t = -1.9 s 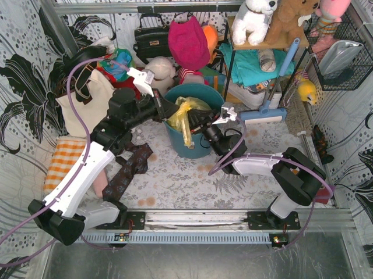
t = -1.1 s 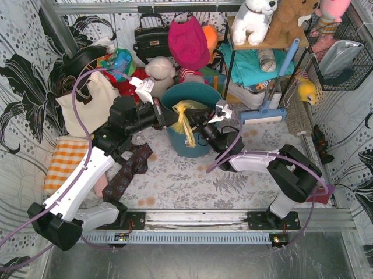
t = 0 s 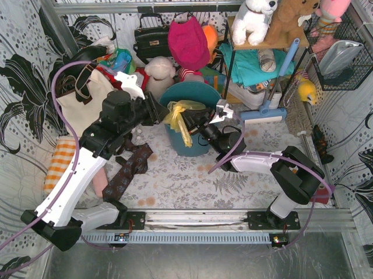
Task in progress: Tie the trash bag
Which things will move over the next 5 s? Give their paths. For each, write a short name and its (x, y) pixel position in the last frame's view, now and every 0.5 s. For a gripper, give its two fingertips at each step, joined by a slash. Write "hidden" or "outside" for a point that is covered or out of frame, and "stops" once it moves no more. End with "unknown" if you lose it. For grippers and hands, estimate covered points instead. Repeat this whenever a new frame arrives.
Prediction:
robot's left gripper: (161, 110)/(169, 110) (169, 104)/(176, 104) (177, 106)/(184, 107) (176, 111)/(184, 112) (175, 112)/(184, 112) (176, 115)/(184, 116) (179, 130)/(187, 130) (162, 115)/(172, 116) (168, 105)/(177, 104) (170, 107)/(178, 105) (174, 120)/(180, 117)
robot's right gripper: (174, 108)/(174, 108) (173, 109)/(173, 109) (173, 110)/(173, 110) (171, 112)/(171, 112) (170, 112)/(170, 112) (172, 110)/(172, 110) (176, 102)/(176, 102) (174, 104)/(174, 104) (170, 107)/(170, 107) (169, 106)/(169, 106) (168, 104)/(168, 104)

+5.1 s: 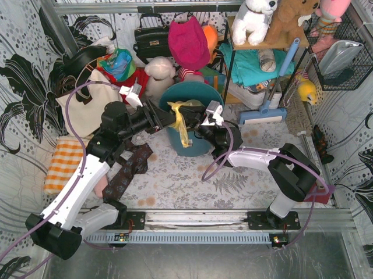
robot's left gripper: (175, 121)/(181, 119) (167, 118)/(175, 116) (161, 105)/(168, 103) (169, 102)/(174, 101) (168, 103)/(175, 102) (170, 104)/(171, 103) (170, 102)/(170, 102) (169, 100)/(169, 100) (170, 98)/(170, 98) (174, 99)/(174, 99) (174, 99)/(175, 99)
robot's right gripper: (168, 103)/(168, 103) (167, 105)/(167, 105) (166, 106)/(166, 106) (166, 107)/(166, 107) (166, 107)/(166, 107) (167, 107)/(167, 107) (166, 108)/(167, 107) (171, 113)/(174, 108) (183, 116)/(187, 109) (169, 105)/(175, 96) (169, 102)/(169, 102)

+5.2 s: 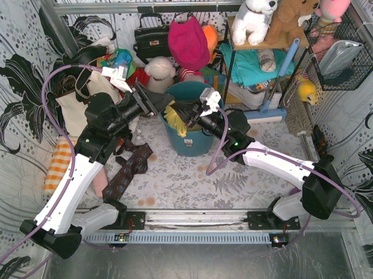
yellow trash bag: (184, 117) (184, 117) (184, 116) (184, 116) (184, 116) (184, 116) (184, 116) (184, 115) (183, 112) (183, 112) (186, 110)
robot's left gripper: (167, 96)/(174, 96) (166, 97)/(174, 94) (167, 99)/(177, 100) (170, 96)/(181, 102) (172, 96)/(177, 99) (170, 97)/(176, 100) (173, 98)/(173, 98) (172, 95)/(172, 95) (171, 92)/(171, 92) (169, 91)/(169, 91) (168, 80)/(168, 80)
robot's right gripper: (169, 102)/(169, 102) (168, 102)/(168, 102) (168, 102)/(168, 102) (168, 102)/(168, 102) (168, 102)/(168, 102) (168, 102)/(168, 102) (167, 105)/(169, 101) (180, 110)/(189, 104) (178, 124)/(187, 122) (183, 124)/(183, 124) (200, 112)/(200, 112)

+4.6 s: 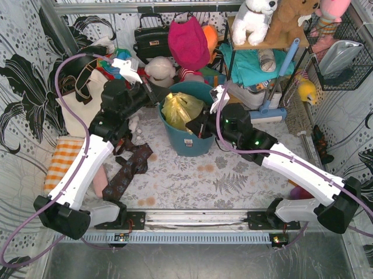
yellow trash bag: (183, 112) (188, 109) (187, 108) (187, 109) (186, 108) (187, 108) (188, 106) (189, 110) stops
robot's left gripper: (169, 89)/(169, 89) (166, 80)/(166, 80) (156, 75)/(156, 75) (168, 76)/(168, 76) (174, 74)/(174, 74) (175, 71)/(175, 71) (186, 65)/(186, 65) (188, 82)/(188, 82) (188, 73)/(188, 73) (191, 72)/(191, 72) (192, 73)/(192, 73)
robot's right gripper: (186, 124)/(186, 124) (208, 107)/(208, 107) (233, 94)/(233, 94) (198, 115)/(207, 110) (194, 117)/(198, 115) (191, 120)/(191, 120) (191, 119)/(191, 119) (187, 147)/(187, 147) (188, 141)/(189, 140) (187, 100)/(196, 97) (190, 83)/(197, 81)

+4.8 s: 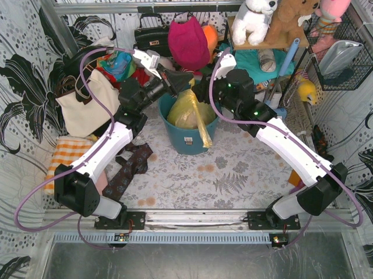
robot's left gripper: (192, 73)/(192, 73) (192, 73)/(192, 73) (190, 77)/(190, 77) (188, 77)/(188, 77) (190, 76)/(190, 76) (181, 71)/(190, 77) (184, 82)/(193, 87) (192, 72)/(195, 74) (185, 63)/(193, 66) (187, 78)/(193, 79) (185, 77)/(189, 76)
robot's right gripper: (192, 86)/(199, 85) (188, 83)/(192, 82) (189, 94)/(189, 94) (189, 97)/(189, 97) (185, 91)/(191, 89) (188, 87)/(188, 87) (188, 87)/(188, 87) (189, 89)/(189, 89) stops

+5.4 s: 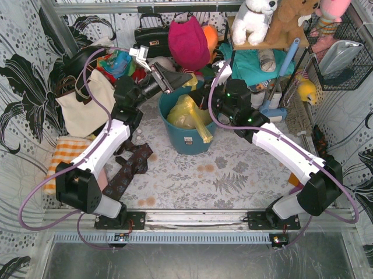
yellow trash bag: (189, 112) (189, 112) (189, 112) (189, 111) (189, 111) (188, 111) (187, 110) (187, 109) (188, 105) (187, 105) (187, 108)
robot's left gripper: (188, 74)/(191, 74) (188, 79)/(190, 80) (190, 71)/(190, 71) (189, 71)/(189, 71) (188, 70)/(188, 70) (187, 69)/(187, 69) (187, 69)/(187, 69) (181, 65)/(181, 65) (173, 48)/(173, 48) (170, 67)/(170, 67) (162, 45)/(162, 45)
robot's right gripper: (189, 91)/(189, 91) (189, 90)/(189, 90) (189, 90)/(189, 90) (193, 103)/(204, 100) (202, 124)/(212, 122) (196, 131)/(203, 129) (196, 133)/(200, 132) (197, 133)/(197, 133) (197, 107)/(197, 107) (204, 126)/(204, 126) (213, 108)/(213, 108)

